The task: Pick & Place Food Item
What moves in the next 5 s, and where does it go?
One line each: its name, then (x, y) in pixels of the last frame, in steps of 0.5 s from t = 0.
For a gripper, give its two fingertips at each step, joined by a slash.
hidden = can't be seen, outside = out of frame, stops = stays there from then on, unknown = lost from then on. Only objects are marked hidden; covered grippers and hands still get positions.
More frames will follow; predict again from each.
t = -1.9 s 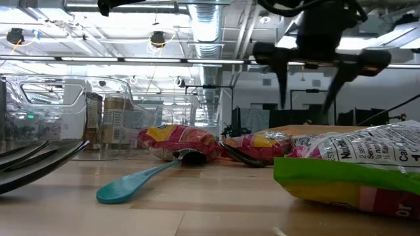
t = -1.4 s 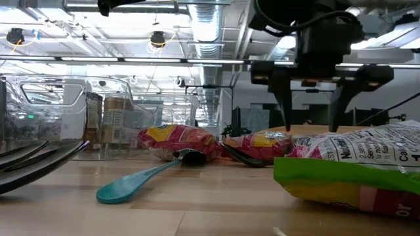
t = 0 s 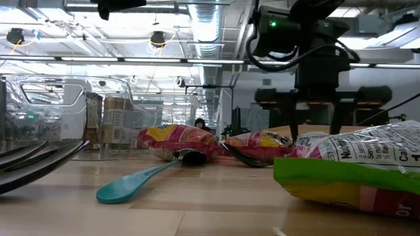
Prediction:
spice jar with white label: (313, 142) (271, 75) (241, 37) (237, 33) (233, 29) (229, 25) (228, 24) (229, 25) (230, 26) (228, 35) (215, 45)
robot's left gripper: (147, 3)/outside outside (175, 10)/outside (202, 16)/outside (212, 23)/(224, 2) (212, 23)/(223, 3) (213, 23)/(222, 3) (214, 27)/(222, 7) (217, 25)/(224, 9) (217, 28)/(224, 12) (205, 41)/(213, 29)
robot's right gripper: (326, 155)/(299, 152) (286, 89)/(270, 86) (252, 49)/(251, 44) (242, 41)/(242, 35) (240, 38)/(240, 32) (240, 38)/(240, 32) (239, 37)/(239, 31) (238, 37)/(238, 30) (239, 37)/(239, 30) (238, 36)/(238, 28) (243, 34)/(245, 28)

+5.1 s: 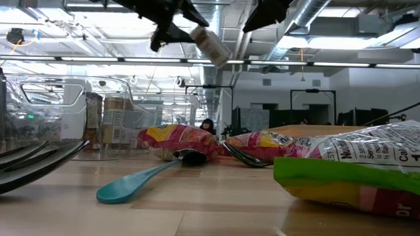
spice jar with white label: (211, 47) (172, 50) (131, 59) (103, 72) (105, 97) (121, 114) (127, 118) (128, 120) (129, 125) stops
robot's left gripper: (199, 39)/(208, 26) (163, 40)/(169, 25) (129, 48)/(132, 31) (100, 62)/(101, 48) (105, 87)/(105, 77) (127, 103)/(129, 97) (134, 102)/(130, 95) (137, 102)/(129, 96) (138, 112)/(130, 106) (140, 110)/(131, 104) (142, 90)/(135, 82)
robot's right gripper: (244, 31)/(247, 26) (251, 25)/(257, 24) (253, 27)/(260, 26) stops

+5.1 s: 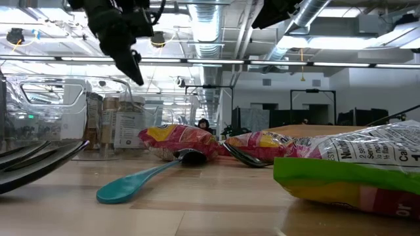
robot's left gripper: (142, 84)/(137, 76) (155, 37)/(154, 24) (157, 20)/(157, 5) (159, 22)/(159, 8) (159, 22)/(159, 8) (159, 22)/(159, 8) (159, 22)/(159, 9) (159, 22)/(160, 8) (160, 22)/(160, 8) (161, 20)/(161, 6) (161, 19)/(161, 5)
robot's right gripper: (253, 27)/(260, 28) (254, 29)/(260, 30) (277, 35)/(278, 40) (281, 35)/(283, 40) (282, 35)/(283, 40) (285, 44)/(286, 48) (292, 61)/(289, 69) (316, 96)/(306, 106) (304, 107)/(295, 115) (280, 133)/(274, 138) (269, 128)/(263, 135)

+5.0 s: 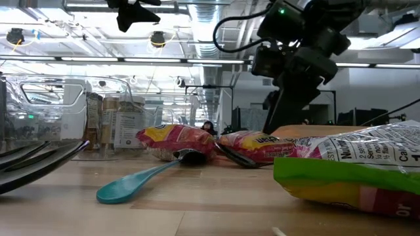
pink ramen packet: (256, 147) (257, 147) (257, 147) (257, 147) (262, 143) (260, 104) (248, 77) (246, 74) stops
robot's left gripper: (161, 19)/(161, 5) (161, 20)/(161, 5) (161, 20)/(161, 5) (161, 20)/(161, 5) (161, 19)/(161, 5) (170, 20)/(170, 6) (217, 22)/(219, 6) (236, 35)/(244, 25) (244, 48)/(254, 42) (243, 54)/(253, 46) (244, 55)/(250, 50)
robot's right gripper: (269, 128)/(263, 135) (279, 127)/(277, 131) (306, 147)/(303, 149) (297, 145)/(296, 146) (291, 138)/(291, 138) (271, 72)/(271, 72) (256, 49)/(256, 49) stops

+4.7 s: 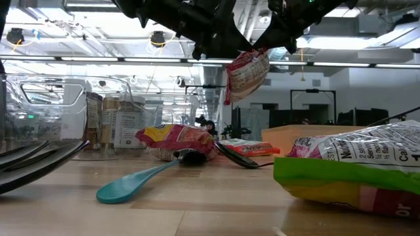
pink ramen packet: (246, 75) (247, 72) (249, 68) (247, 61) (243, 53) (242, 51) (243, 49) (245, 46) (245, 46) (242, 49) (238, 51)
robot's left gripper: (243, 56)/(251, 49) (246, 54)/(249, 51) (241, 45)/(244, 38) (235, 44)/(236, 31) (236, 41)/(236, 32) (237, 36)/(238, 32) (238, 31)/(238, 30) (239, 34)/(240, 22) (240, 31)/(241, 24) (241, 26)/(241, 26) (234, 41)/(234, 41)
robot's right gripper: (253, 49)/(253, 49) (253, 49)/(253, 49) (259, 45)/(259, 45) (252, 27)/(252, 27) (249, 21)/(249, 21) (248, 20)/(248, 20) (248, 19)/(248, 19) (248, 17)/(248, 17) (246, 11)/(246, 11) (246, 11)/(246, 11) (246, 9)/(245, 17)

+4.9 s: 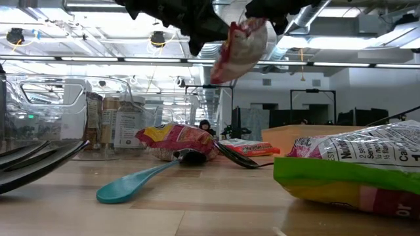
pink ramen packet: (240, 51) (231, 53) (219, 58) (199, 77) (180, 96) (174, 107) (173, 115) (175, 119) hidden hidden hidden
robot's left gripper: (236, 36)/(236, 36) (225, 60)/(225, 60) (216, 45)/(216, 45) (188, 66)/(188, 66) (177, 88)/(177, 88) (174, 98)/(174, 98) (173, 104)/(173, 104) (173, 104)/(175, 104) (180, 95)/(184, 93) (194, 23)/(195, 18) outside
robot's right gripper: (246, 9)/(245, 15) (245, 11)/(245, 24) (244, 17)/(245, 28) (244, 18)/(245, 29) (244, 18)/(245, 29) (244, 18)/(245, 29) (244, 18)/(245, 29) (244, 18)/(245, 29) (244, 18)/(245, 29) (256, 30)/(257, 41) (262, 33)/(262, 44)

